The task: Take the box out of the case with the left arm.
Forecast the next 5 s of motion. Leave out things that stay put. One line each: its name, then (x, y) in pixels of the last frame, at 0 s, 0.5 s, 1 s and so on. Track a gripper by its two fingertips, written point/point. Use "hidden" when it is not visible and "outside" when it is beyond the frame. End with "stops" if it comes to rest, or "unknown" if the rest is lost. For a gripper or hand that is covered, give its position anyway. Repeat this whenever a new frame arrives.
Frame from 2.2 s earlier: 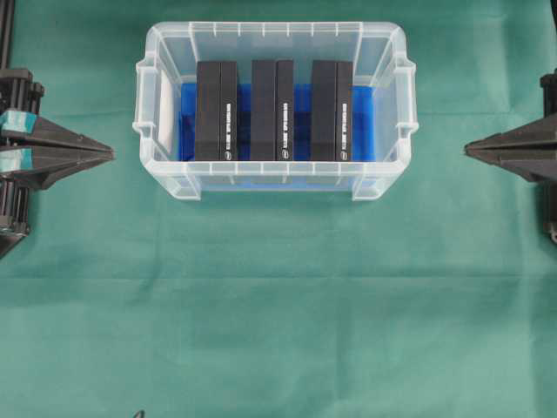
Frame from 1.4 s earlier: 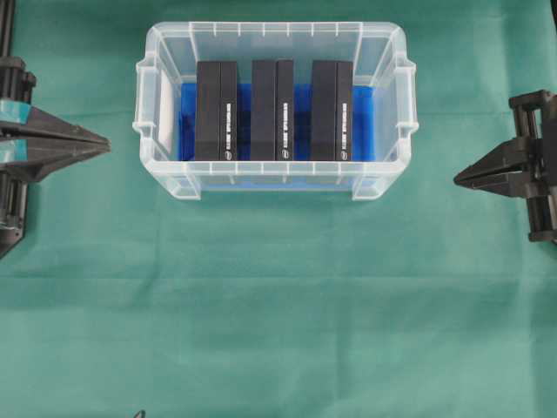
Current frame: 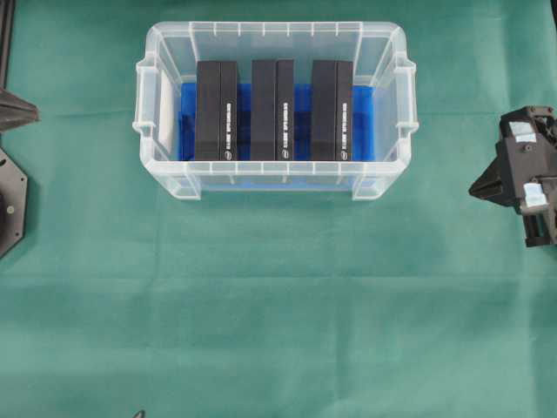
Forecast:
left gripper: (39, 118)/(39, 111) (25, 142)/(25, 137) (17, 151)/(17, 146) (9, 159)/(9, 155) (31, 156)/(34, 148) (0, 124)/(30, 127) (0, 81)/(28, 85) (0, 82)/(34, 84) (1, 88)/(57, 88) (4, 95)/(64, 94) (18, 98)/(77, 98)
right gripper: (468, 190)/(470, 194) (468, 190)/(470, 194) (470, 190)/(472, 195) (473, 191)/(474, 195) (477, 191)/(478, 195) (476, 188)/(477, 192) (476, 185)/(477, 190) (480, 181)/(481, 185) (490, 181)/(491, 185) (499, 179)/(500, 184) (532, 174)/(533, 178)

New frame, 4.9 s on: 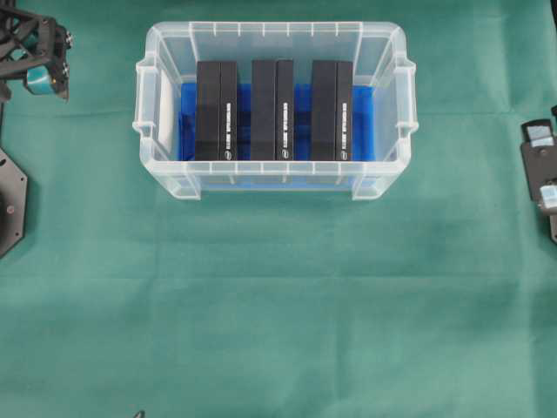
left gripper: (9, 99)/(67, 99) (61, 92)/(120, 94) (153, 90)/(209, 92) (218, 99)/(276, 104) (243, 103)/(302, 109) (243, 105)/(301, 111) (243, 106)/(301, 112) (246, 102)/(303, 108) (240, 107)/(296, 112) (241, 114)/(295, 118) (244, 120)/(296, 123)
right gripper: (527, 174)/(528, 179) (551, 172)/(552, 177) outside outside outside outside outside outside outside outside outside

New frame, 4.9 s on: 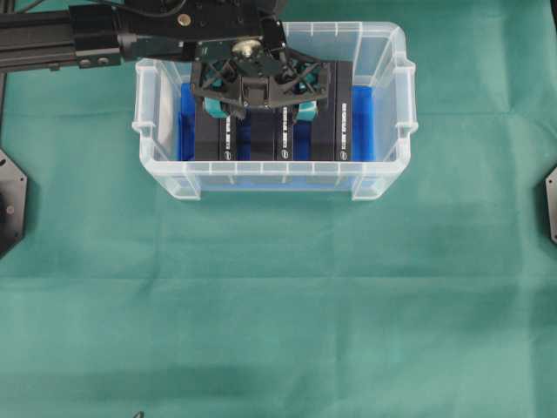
black camera box: (273, 118) (273, 118) (274, 118) (274, 118) (274, 117) (270, 107) (267, 97) (265, 89) (265, 89) (264, 109) (262, 164)
left gripper: (244, 118)/(296, 122) (245, 124)/(297, 126) (247, 122)/(296, 123) (248, 120)/(295, 120) (249, 114)/(294, 114) (243, 96)/(293, 96) (238, 78)/(292, 78) (233, 63)/(292, 63) (233, 63)/(292, 63) (233, 86)/(291, 86) (231, 148)/(291, 149)

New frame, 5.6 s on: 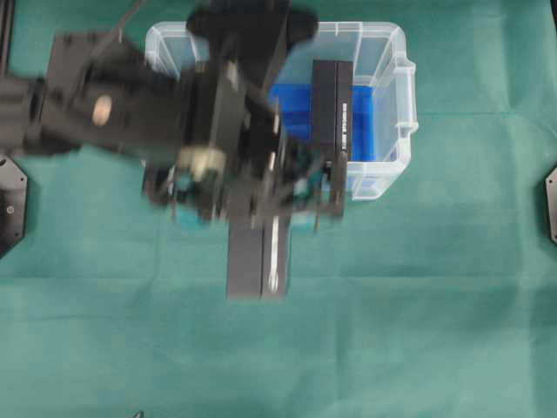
black camera box: (259, 232) (253, 243) (247, 254) (259, 265) (260, 258) (264, 256) (270, 254) stops
left gripper: (228, 225)/(290, 226) (224, 242)/(280, 242) (219, 259)/(270, 258) (231, 270)/(275, 267) (232, 261)/(275, 261) (233, 258)/(280, 258) (234, 256)/(288, 253) (233, 249)/(291, 247) (215, 241)/(274, 241) (142, 246)/(202, 246) (42, 239)/(101, 238)

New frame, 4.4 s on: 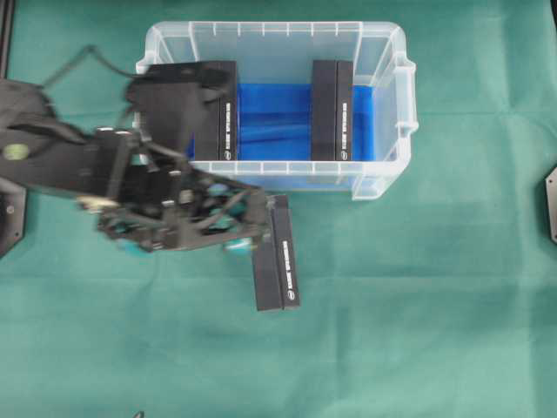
left gripper: (171, 246)/(231, 246) (54, 243)/(112, 243) (31, 200)/(75, 198) (30, 137)/(61, 137) (17, 104)/(70, 108) (26, 102)/(84, 102) (103, 101)/(158, 103) (159, 101)/(214, 106) (177, 105)/(233, 109) (181, 105)/(237, 110) (178, 112)/(233, 116)

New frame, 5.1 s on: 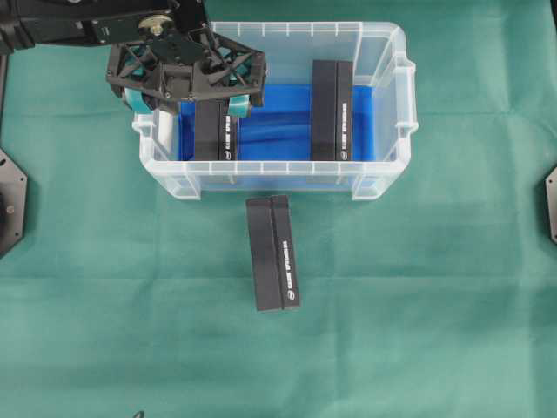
black camera box: (218, 118) (218, 118) (218, 118) (218, 118) (218, 118) (217, 117) (211, 114) (203, 108) (196, 105) (197, 112) (198, 116)
left gripper: (178, 113)/(232, 118) (183, 118)/(237, 121) (188, 123)/(242, 125) (192, 126)/(243, 127) (194, 127)/(239, 128) (193, 126)/(237, 128) (184, 115)/(231, 117) (170, 97)/(221, 98) (160, 84)/(214, 85) (161, 90)/(216, 92) (162, 94)/(218, 97)

